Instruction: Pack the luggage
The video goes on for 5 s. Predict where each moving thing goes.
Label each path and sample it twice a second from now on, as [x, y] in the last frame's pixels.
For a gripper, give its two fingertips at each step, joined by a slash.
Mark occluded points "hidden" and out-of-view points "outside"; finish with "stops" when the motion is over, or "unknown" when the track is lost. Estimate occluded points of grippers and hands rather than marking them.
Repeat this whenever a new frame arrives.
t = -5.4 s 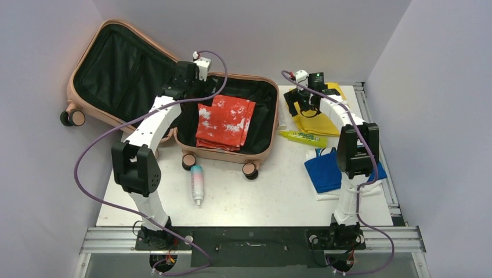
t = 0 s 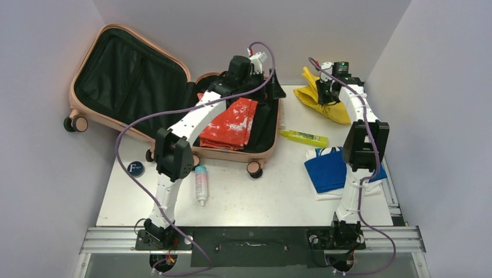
yellow folded cloth: [323, 98] [324, 99] [325, 100] [326, 101] [327, 102] [329, 103] [330, 104] [331, 105] [332, 105] stops
robot's left gripper: [268, 96]/[284, 95] [293, 116]/[306, 106] [305, 119]/[318, 108] [306, 122]/[317, 110] [308, 120]/[319, 108] [311, 119]/[321, 107] [312, 119]/[322, 107] [314, 119]/[323, 106] [316, 118]/[324, 106] [309, 123]/[323, 118] [296, 99]/[312, 105]
robot's right gripper: [321, 102]/[323, 101] [325, 104]/[327, 103] [325, 107]/[327, 106] [328, 108]/[330, 107] [337, 114]/[339, 113] [333, 116]/[335, 116] [332, 114]/[334, 114] [333, 113]/[335, 112] [336, 109]/[338, 108] [332, 118]/[334, 118] [331, 120]/[333, 120]

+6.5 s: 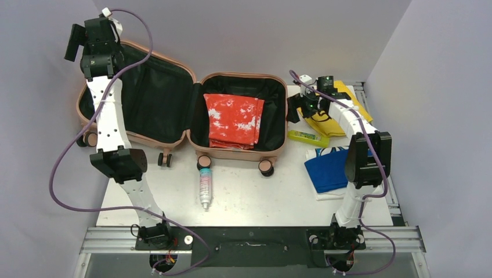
pink hard-shell suitcase: [182, 108] [184, 109] [186, 110] [187, 111] [189, 112] [191, 113] [192, 114] [194, 115] stops
yellow folded cloth: [337, 110] [336, 109] [335, 109] [334, 108] [333, 108] [331, 107] [330, 107] stops
robot's left gripper: [69, 57]/[98, 67] [69, 72]/[92, 81] [85, 80]/[100, 86] [87, 87]/[98, 91] [89, 94]/[99, 97] [104, 104]/[115, 106] [141, 77]/[163, 87] [159, 88]/[180, 98] [182, 92]/[200, 106] [181, 95]/[199, 109] [179, 95]/[197, 109]
robot's right gripper: [288, 118]/[302, 111] [284, 123]/[297, 116] [284, 123]/[297, 116] [282, 126]/[295, 119] [284, 133]/[290, 130] [282, 133]/[290, 130] [302, 110]/[316, 101] [331, 118]/[347, 110] [343, 137]/[353, 119] [344, 139]/[346, 120] [339, 134]/[340, 116]

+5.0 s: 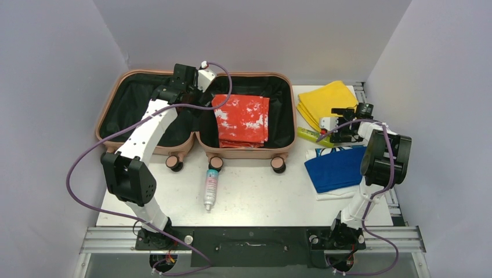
yellow folded cloth: [327, 105] [327, 101] [327, 102] [329, 105] [329, 108] [329, 118] [330, 127] [332, 130] [333, 131] [333, 132] [331, 125]
robot's left gripper: [179, 95]/[197, 109] [178, 97]/[197, 111] [194, 99]/[210, 115] [242, 99]/[253, 118] [291, 113]/[300, 130] [306, 104]/[303, 124] [315, 105]/[310, 125] [316, 119]/[306, 138] [322, 118]/[314, 137] [316, 135]/[315, 137] [323, 117]/[323, 120]
robot's right gripper: [339, 134]/[339, 116] [326, 121]/[326, 120] [326, 117]/[327, 115] [325, 114]/[326, 113] [325, 113]/[327, 112] [325, 121]/[327, 120] [326, 135]/[327, 134] [327, 137]/[328, 135] [327, 140]/[328, 139] [325, 146]/[329, 138] [342, 130]/[357, 119]

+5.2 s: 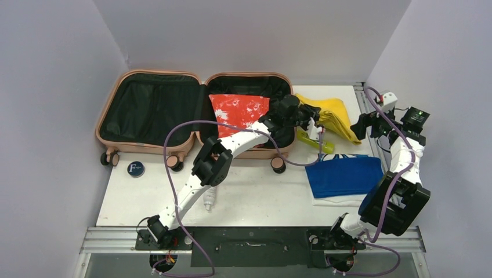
yellow folded cloth: [328, 118] [317, 81] [259, 60] [220, 55] [217, 72] [217, 87] [225, 100] [232, 109] [238, 112] stops
robot's left gripper: [318, 110]/[318, 112] [311, 72]/[311, 74] [261, 45]/[261, 47] [225, 42]/[225, 45] [231, 64]/[231, 67] [243, 77]/[242, 80] [247, 89]/[246, 92] [249, 94]/[245, 116] [218, 61]/[230, 81] [204, 107]/[215, 120] [204, 110]/[215, 122]
robot's right gripper: [352, 126]/[369, 119] [354, 124]/[372, 119] [353, 125]/[371, 120] [350, 126]/[368, 121] [349, 127]/[367, 122] [349, 127]/[366, 121] [349, 127]/[366, 121] [349, 127]/[366, 121] [314, 112]/[327, 102] [268, 104]/[279, 105] [255, 104]/[266, 109]

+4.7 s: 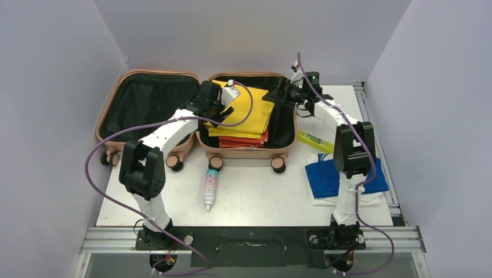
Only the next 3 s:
robot's left gripper: [205, 105]/[216, 118] [206, 115]/[217, 126] [217, 125]/[226, 135] [222, 128]/[231, 136] [224, 125]/[237, 135] [242, 112]/[252, 133] [280, 139]/[283, 162]
robot's right gripper: [263, 99]/[274, 103] [255, 104]/[265, 109] [257, 88]/[267, 91] [286, 84]/[300, 81] [333, 117]/[349, 105] [333, 172]/[340, 150] [335, 157]/[347, 139]

